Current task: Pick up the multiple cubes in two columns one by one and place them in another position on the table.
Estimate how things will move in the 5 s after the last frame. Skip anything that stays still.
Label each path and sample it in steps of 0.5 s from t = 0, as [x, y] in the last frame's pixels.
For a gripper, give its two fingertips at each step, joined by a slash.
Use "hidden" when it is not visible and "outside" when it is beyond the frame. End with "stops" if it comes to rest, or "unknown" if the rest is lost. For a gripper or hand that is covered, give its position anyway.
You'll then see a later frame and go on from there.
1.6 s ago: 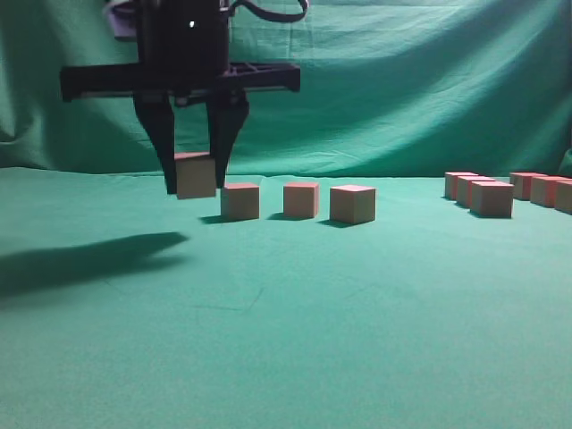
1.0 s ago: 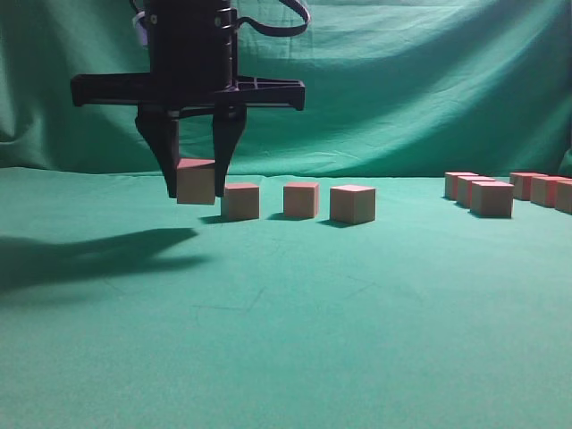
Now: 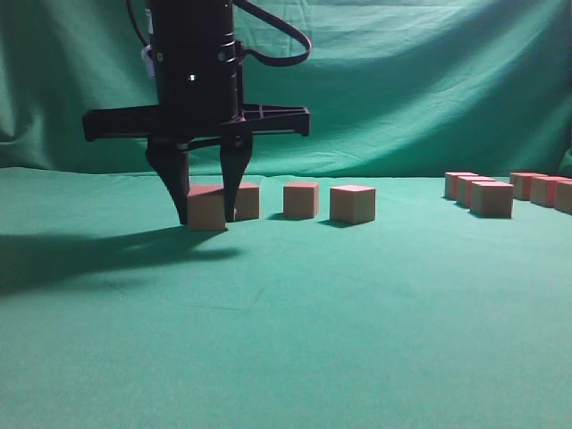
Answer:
pink cube: [492, 198] [492, 198] [492, 198] [492, 198] [492, 198] [492, 198] [492, 198] [492, 198] [499, 192] [483, 125] [409, 51]
black gripper: [184, 223]/[230, 221] [168, 224]/[240, 220] [165, 195]/[255, 190] [194, 28]/[286, 23] outside [464, 131]/[546, 127] [458, 156]/[537, 154] [447, 203]/[522, 203] [468, 205]/[523, 203] [458, 143]/[505, 138] [379, 70]/[433, 64]

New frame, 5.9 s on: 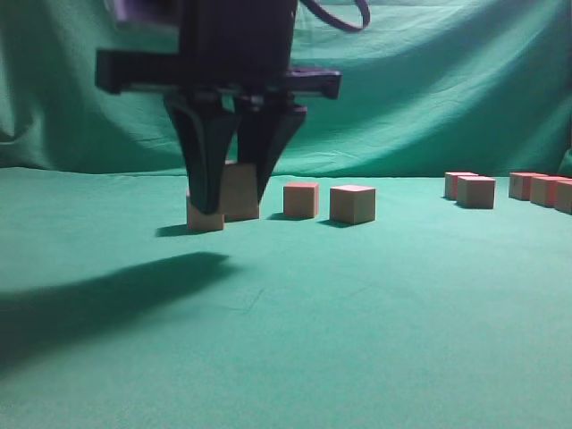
pink cube: [231, 189] [230, 212] [230, 218] stops
pink cube: [570, 197] [570, 197] [570, 197] [570, 197] [570, 197] [570, 197] [570, 197] [570, 197] [570, 197] [570, 197] [570, 171]
black gripper: [206, 214]/[256, 205] [211, 236]/[254, 225] [214, 242]/[254, 229] [199, 246]/[265, 225] [181, 163]/[275, 148] outside outside outside [567, 164]/[570, 163] [552, 191]/[570, 190] [550, 176]/[570, 175]

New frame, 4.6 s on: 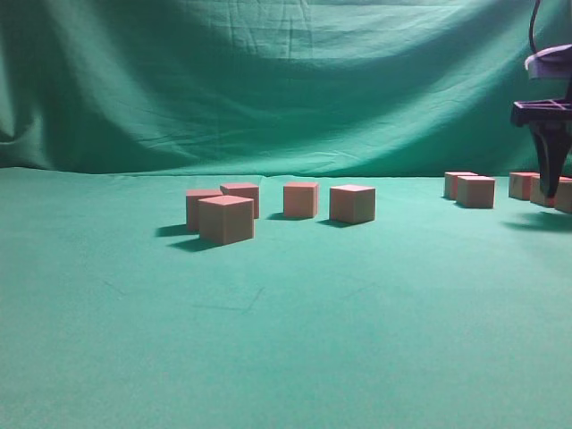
pink cube: [570, 197] [570, 164] [569, 132] hidden [333, 3] [306, 100] [283, 176] [273, 220] [278, 227] stops
black gripper: [549, 198]/[570, 197] [551, 171]/[570, 169] [552, 145]/[570, 142] outside [329, 9]/[377, 22] [308, 121]/[346, 120] [287, 201]/[320, 190] [278, 245]/[308, 229] [283, 217]/[319, 204] [284, 132]/[336, 128] [284, 46]/[354, 51]

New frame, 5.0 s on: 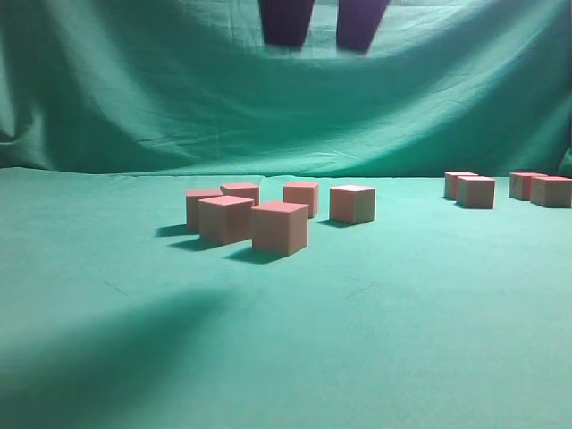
pink cube: [476, 192] [476, 192] [476, 192] [476, 192] [476, 192] [476, 192] [477, 158] [477, 19] hidden hidden hidden
black gripper: [284, 46]/[354, 51] outside [512, 15]/[570, 18] [463, 126]/[536, 128] [446, 161]/[510, 162] [447, 198]/[507, 198] [458, 171]/[495, 171] [458, 29]/[500, 29] outside outside outside

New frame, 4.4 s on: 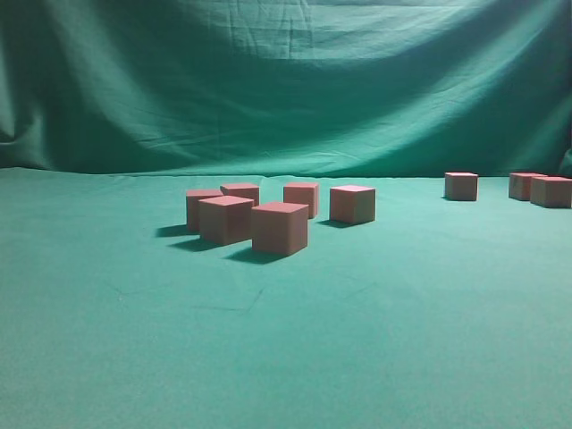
pink cube: hidden hidden hidden [352, 186] [340, 207] [338, 233] [339, 239] stops
black gripper: outside outside outside [323, 212]/[381, 207] [314, 234]/[369, 225] [315, 261]/[369, 251] [317, 270]/[371, 257] [282, 265]/[404, 235] outside outside outside

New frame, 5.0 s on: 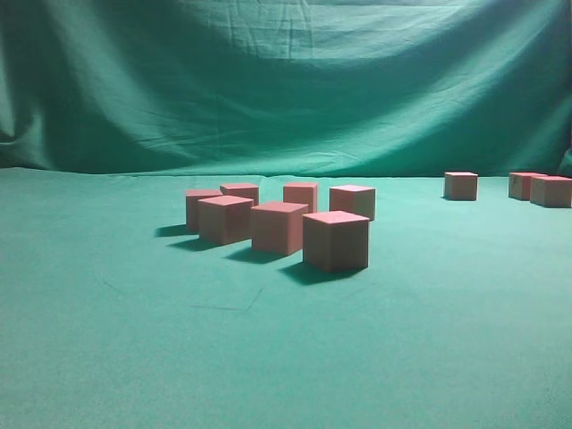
pink cube: [551, 191] [551, 191] [551, 191] [551, 183] [551, 175] hidden hidden [389, 31] [389, 102] [350, 214] [331, 244]
black gripper: outside outside [525, 198]/[570, 198] [529, 188]/[570, 187] [534, 179]/[570, 178] outside outside [364, 27]/[437, 43] [361, 107]/[435, 116] [329, 230]/[388, 211] [313, 262]/[365, 235]

